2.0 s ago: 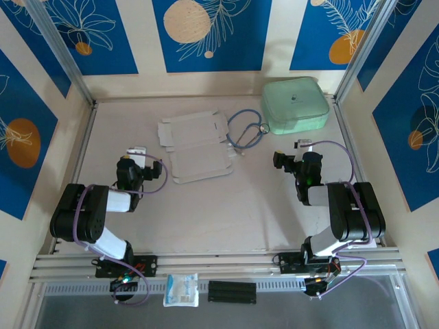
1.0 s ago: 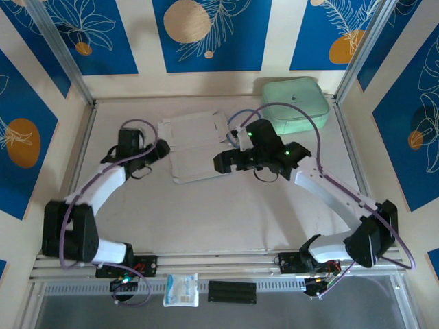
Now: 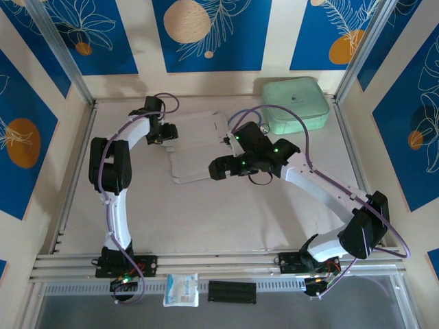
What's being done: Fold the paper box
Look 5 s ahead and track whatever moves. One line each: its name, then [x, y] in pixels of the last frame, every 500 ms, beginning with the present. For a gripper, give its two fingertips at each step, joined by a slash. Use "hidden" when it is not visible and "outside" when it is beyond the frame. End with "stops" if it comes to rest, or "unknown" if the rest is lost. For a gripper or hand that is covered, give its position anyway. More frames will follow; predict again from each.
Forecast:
white paper box: [196, 146] [200, 147] [206, 155] [212, 168] [216, 172] [215, 176] [216, 177] [219, 186] [223, 187] [215, 179] [211, 170]
blue stethoscope: [245, 131] [245, 132] [244, 139] [241, 150] [239, 153] [239, 153] [239, 153] hidden [239, 153] stops
robot's left gripper: [158, 141]/[173, 137] [162, 139]/[171, 136] [172, 150]/[172, 150] [176, 149]/[177, 149] [184, 148]/[184, 148] [184, 150]/[184, 150] [185, 151]/[185, 151] [174, 147]/[180, 149] [160, 162]/[168, 160] [183, 185]/[185, 185] [154, 184]/[156, 184]
robot's right gripper: [214, 173]/[236, 167] [215, 171]/[237, 166] [226, 157]/[248, 153] [230, 151]/[240, 129] [224, 138]/[227, 126] [223, 138]/[224, 133] [224, 141]/[225, 140] [220, 146]/[220, 146] [218, 151]/[218, 151] [219, 143]/[219, 143] [195, 131]/[195, 131]

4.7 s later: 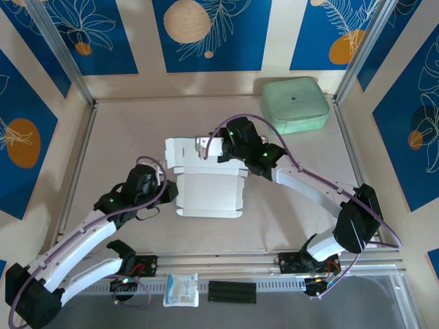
white paper box: [209, 175] [212, 166] [215, 156] [211, 166] [201, 184] [191, 185] [188, 191] [191, 194] stops
robot's left gripper: [174, 188]/[176, 188] [147, 183]/[150, 183] [159, 173]/[160, 173] [153, 172]/[154, 173] [159, 183]/[160, 183] [170, 196]/[171, 196] [176, 201]/[176, 201] [180, 198]/[180, 197] [166, 191]/[169, 189] [131, 176]/[140, 173] [140, 171]/[150, 169]
robot's right gripper: [210, 138]/[210, 138] [190, 126]/[190, 126] [219, 122]/[219, 121] [227, 153]/[227, 153] [199, 145]/[199, 145] [184, 144]/[184, 143] [183, 156]/[183, 156] [182, 165]/[182, 165] [183, 164]/[183, 164] [185, 164]/[185, 164] [189, 161]/[189, 161]

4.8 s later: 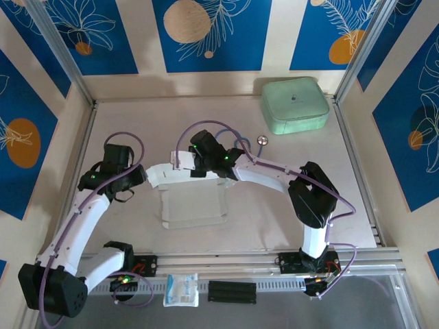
white paper box: [192, 193] [195, 193] [195, 193] [193, 195] [192, 196] [191, 198] [192, 202] [195, 198] [199, 186] [202, 181] [203, 178]
robot's left gripper: [129, 177]/[139, 173] [148, 164]/[157, 163] [154, 160]/[161, 158] [162, 171]/[167, 169] [165, 173]/[169, 171] [163, 175]/[170, 170] [149, 167]/[159, 161] [148, 173]/[157, 168] [155, 193]/[161, 190] [164, 180]/[172, 178] [176, 172]/[184, 170]
robot's right gripper: [187, 162]/[187, 162] [189, 161]/[189, 161] [189, 162]/[189, 162] [188, 163]/[188, 163] [185, 165]/[185, 164] [184, 165]/[185, 164] [190, 173]/[190, 173] [192, 160]/[192, 160] [195, 151]/[195, 151] [203, 146]/[203, 146] [207, 144]/[207, 144]

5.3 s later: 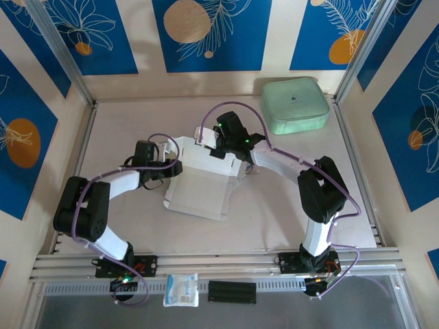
white paper box: [202, 177] [203, 178] [208, 178] [209, 179] [209, 179] [209, 180] [209, 182] [211, 184] [209, 180] stops
robot's left gripper: [176, 168]/[182, 167] [179, 170]/[182, 170] [184, 173]/[184, 173] [184, 171]/[189, 172] [152, 156]/[167, 156] [157, 147]/[170, 153] [164, 151]/[172, 156] [168, 153]/[175, 157] [171, 158]/[176, 161] [166, 152]/[173, 156] [161, 138]/[170, 140]

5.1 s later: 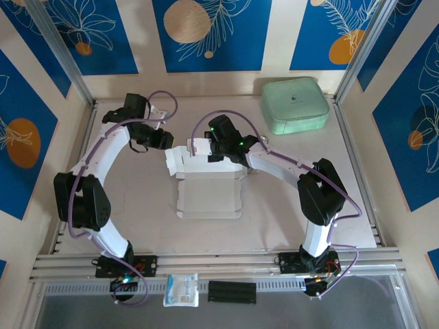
robot's left gripper: [163, 142]/[171, 144] [168, 152]/[175, 153] [172, 154]/[176, 155] [176, 155]/[176, 155] [174, 149]/[174, 149] [175, 148]/[176, 148] stops
robot's right gripper: [204, 146]/[204, 145] [204, 146]/[204, 146] [203, 147]/[203, 147] [203, 149]/[203, 147] [198, 159]/[198, 147] [210, 136]/[217, 122] [201, 143]/[207, 139] [199, 153]/[203, 149] [205, 135]/[211, 132] [204, 148]/[210, 145] [203, 150]/[208, 147]

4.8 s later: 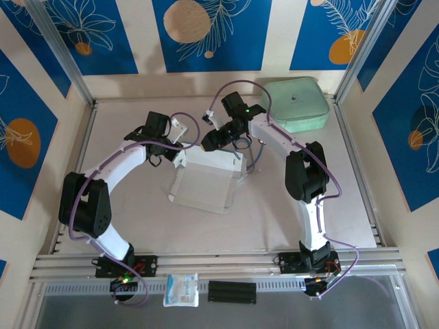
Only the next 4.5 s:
white paper box: [206, 177] [204, 179] [201, 181] [198, 183] [197, 188] stops
robot's left gripper: [178, 148]/[178, 149] [177, 150]/[177, 150] [173, 148]/[177, 150] [166, 155]/[174, 157] [148, 149]/[159, 148] [151, 153]/[163, 153] [158, 149]/[171, 157] [161, 158]/[169, 162] [166, 162]/[166, 162] [166, 162]/[166, 162]
robot's right gripper: [203, 149]/[208, 146] [201, 152]/[205, 148] [202, 151]/[204, 147] [204, 152]/[205, 148] [203, 155]/[204, 153] [203, 154]/[203, 152] [202, 156]/[203, 155] [203, 157]/[203, 155] [204, 161]/[205, 152] [205, 157]/[206, 147]

